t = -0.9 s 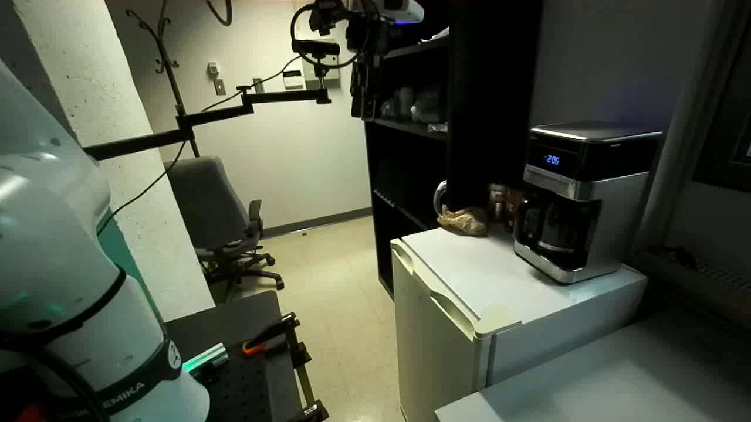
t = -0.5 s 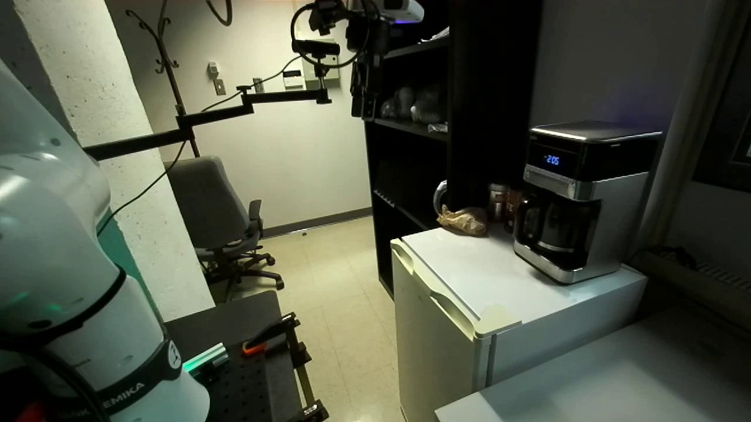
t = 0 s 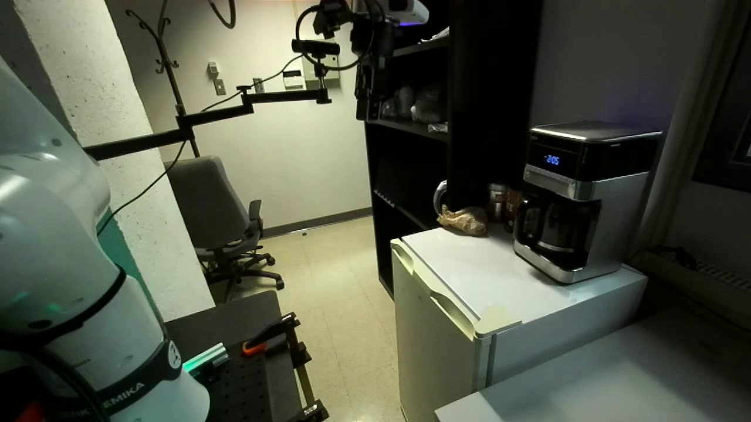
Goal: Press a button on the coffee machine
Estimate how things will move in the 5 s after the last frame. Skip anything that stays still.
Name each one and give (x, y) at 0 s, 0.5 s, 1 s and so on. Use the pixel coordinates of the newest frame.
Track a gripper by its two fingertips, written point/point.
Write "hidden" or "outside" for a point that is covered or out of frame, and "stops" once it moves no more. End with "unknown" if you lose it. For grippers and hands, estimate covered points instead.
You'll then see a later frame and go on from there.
gripper: (372, 125)/(361, 122) (409, 150)/(396, 150) (448, 168)/(443, 169) (490, 171)/(490, 171) (509, 166)/(509, 166) (513, 169)/(512, 169) (518, 174)/(517, 175) (520, 177)/(520, 178) (523, 175)/(523, 175) stops

